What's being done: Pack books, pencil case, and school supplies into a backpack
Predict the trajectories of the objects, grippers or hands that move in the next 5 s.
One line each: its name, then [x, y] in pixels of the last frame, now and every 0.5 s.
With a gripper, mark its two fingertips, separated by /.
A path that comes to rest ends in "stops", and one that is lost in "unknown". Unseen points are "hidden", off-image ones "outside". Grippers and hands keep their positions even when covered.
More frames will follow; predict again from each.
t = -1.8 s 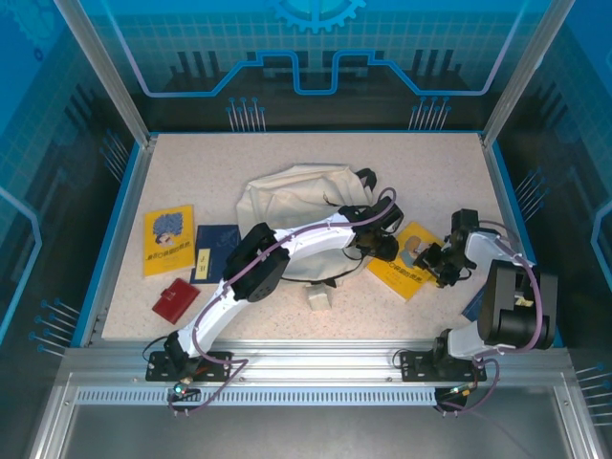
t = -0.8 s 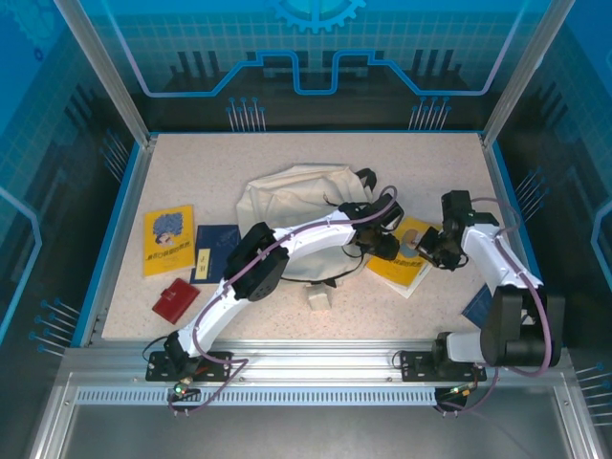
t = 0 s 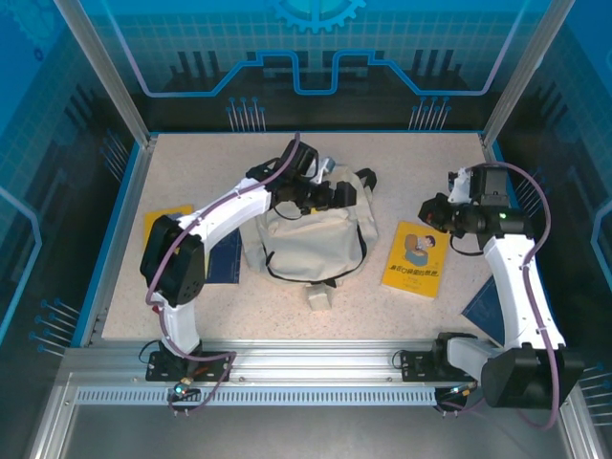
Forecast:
yellow book with cartoon boy: [415, 259] [415, 259] [415, 259] [411, 259] [407, 258] [404, 242] [402, 222] [366, 210] [350, 203] [330, 187] [305, 167]
robot's left gripper: [331, 203]/[357, 200] [348, 219]/[374, 216] [385, 233]/[406, 235] [389, 252]/[400, 254] [388, 251]/[396, 252] [386, 249]/[398, 252] [348, 196]/[374, 193] [334, 207]/[354, 198] [335, 193]/[343, 187] [320, 180]/[322, 177] [288, 159]/[289, 156]
robot's right gripper: [423, 212]/[423, 212] [431, 243]/[454, 259] [427, 251]/[446, 265] [426, 252]/[441, 264] [426, 250]/[436, 255] [432, 248]/[432, 248] [429, 219]/[429, 219] [392, 201]/[392, 201] [376, 197]/[376, 197] [368, 191]/[382, 209] [348, 195]/[353, 219]

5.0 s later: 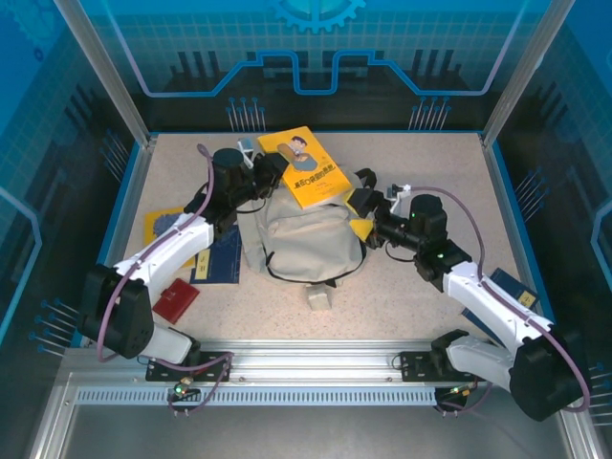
yellow book with cartoon boy: [305, 167] [299, 161] [297, 166] [319, 182] [381, 199] [425, 218] [432, 229] stops
robot's left gripper: [287, 159]/[289, 156] [283, 156]/[284, 152] [282, 162]/[282, 158] [274, 179]/[280, 158] [279, 208]/[305, 198] [330, 232]/[357, 242] [341, 247]/[361, 259] [344, 255]/[349, 258] [342, 232]/[344, 233] [339, 222]/[343, 224] [343, 221]/[343, 221]
robot's right gripper: [347, 194]/[352, 219] [326, 176]/[323, 204] [320, 172]/[317, 187] [329, 187]/[330, 190] [391, 199]/[393, 203] [439, 223]/[441, 227] [441, 232]/[444, 236] [440, 234]/[442, 237] stops

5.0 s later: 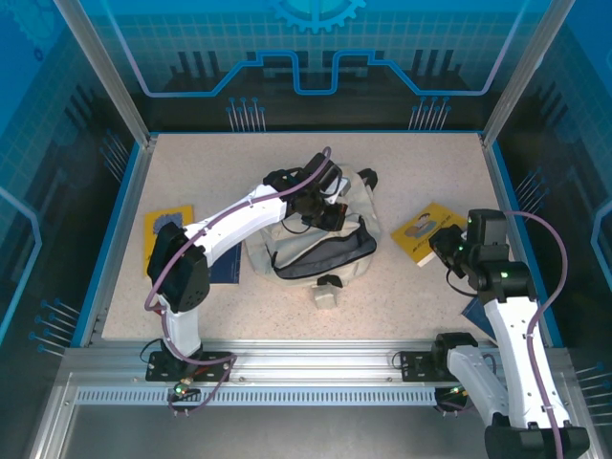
yellow book with cartoon boy: [430, 233] [417, 223] [382, 229] [358, 226] [339, 219] [327, 215] [325, 215] [324, 215] hidden hidden hidden
cream backpack: [312, 224] [321, 225] [323, 225] [323, 225] [323, 225] [324, 225] [324, 225] [324, 225] [328, 225] [330, 225] [345, 212]
robot's left gripper: [343, 221]/[343, 221] [356, 187]/[357, 187] [360, 177]/[361, 177] [360, 177]/[361, 177] [359, 178]/[360, 178] [357, 177]/[358, 177] [354, 174]/[355, 174] [353, 175]/[353, 175] [322, 189]/[344, 187] [280, 234]/[300, 224] [303, 218]/[314, 212]
robot's right gripper: [439, 237]/[442, 240] [432, 230]/[434, 233] [402, 238]/[404, 241] [370, 227]/[373, 230] [355, 222]/[360, 230] [339, 215]/[350, 232] [333, 216]/[343, 230] [341, 219]/[348, 228] [403, 231]/[413, 241] [385, 222]/[410, 240] [364, 229]/[390, 244]

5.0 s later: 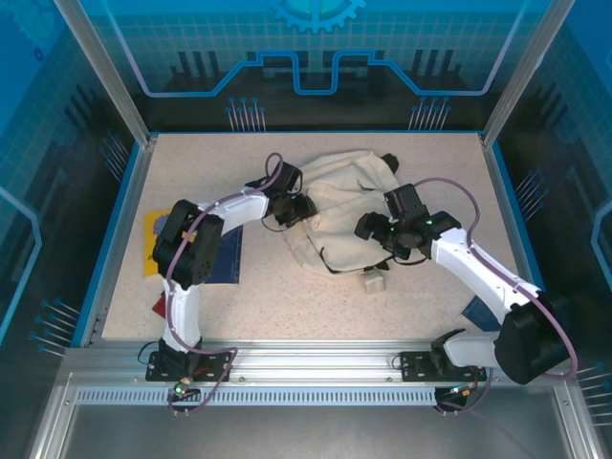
dark blue book with yellow label: [216, 253] [216, 253] [216, 253] [229, 261] [241, 269] [246, 270] [248, 270] [251, 270] [251, 270] [259, 275] [262, 276]
robot's left gripper: [305, 216]/[316, 211] [285, 199]/[308, 190] [230, 222]/[256, 207] [244, 226]/[270, 211] [272, 271]/[299, 261] [243, 260]/[260, 251] [257, 252]/[265, 248] [256, 244]/[267, 239] [226, 276]/[244, 262] [228, 284]/[244, 271] [234, 285]/[247, 274]
robot's right gripper: [364, 229]/[390, 244] [352, 222]/[382, 236] [333, 222]/[365, 232] [331, 225]/[363, 235] [333, 223]/[365, 232] [317, 223]/[349, 230] [302, 227]/[329, 230] [283, 249]/[299, 248] [268, 253]/[281, 250] [279, 271]/[286, 269] [283, 274]/[289, 273]

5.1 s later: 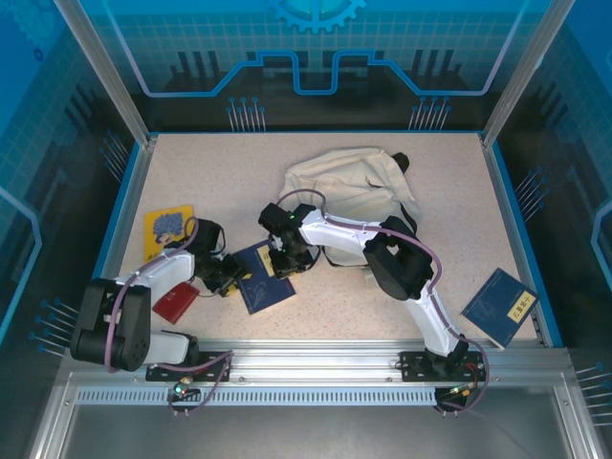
dark blue book with yellow label: [262, 276] [267, 267] [266, 257] [275, 205] [295, 165] [306, 163] [316, 172] [373, 178] [434, 208] [442, 227] [441, 227]
robot's left gripper: [238, 283]/[250, 273] [255, 272]/[264, 263] [261, 262]/[263, 260] [265, 204]/[267, 202] [293, 167]/[293, 164] [296, 165]/[296, 162] [296, 173]/[298, 162] [301, 198]/[323, 188] [353, 227]/[379, 235] [370, 226]/[394, 245] [375, 233]/[384, 242]
robot's right gripper: [283, 274]/[289, 272] [289, 270]/[295, 269] [290, 265]/[302, 263] [312, 209]/[339, 221] [320, 178]/[329, 201] [318, 166]/[318, 184] [325, 178]/[325, 180] [381, 184]/[383, 186] [446, 218]/[447, 220] [447, 234]/[448, 236] [446, 234]/[448, 236]

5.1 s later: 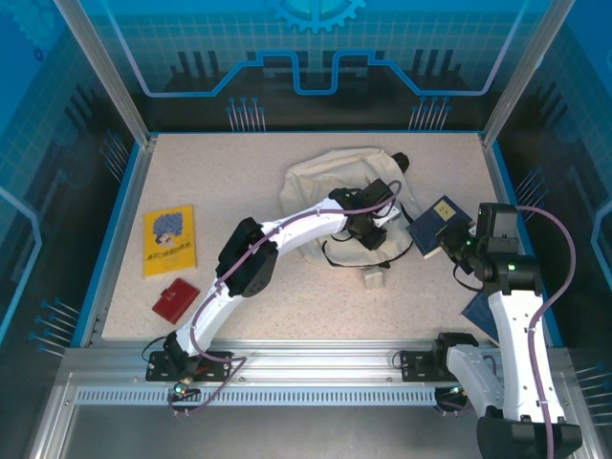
dark blue book with yellow label: [441, 227] [441, 228] [441, 229] [441, 229] [441, 231] [442, 232] [442, 234] [442, 236] [442, 239] [409, 245] [374, 251]
robot's left gripper: [376, 234]/[381, 239] [367, 221]/[377, 231] [365, 227]/[379, 250] [365, 234]/[375, 250] [366, 239]/[367, 239] [362, 232]/[373, 246] [365, 258]/[373, 270] [370, 253]/[370, 254] [362, 221]/[362, 222] [346, 176]/[347, 177] [347, 170]/[348, 170]
robot's right gripper: [447, 234]/[448, 236] [447, 235]/[448, 237] [447, 236]/[448, 239] [447, 237]/[448, 239] [447, 238]/[449, 240] [447, 240]/[449, 242] [447, 242]/[448, 244] [447, 241]/[449, 244] [448, 246]/[449, 248] [430, 251]/[431, 253] [386, 245]/[387, 246]

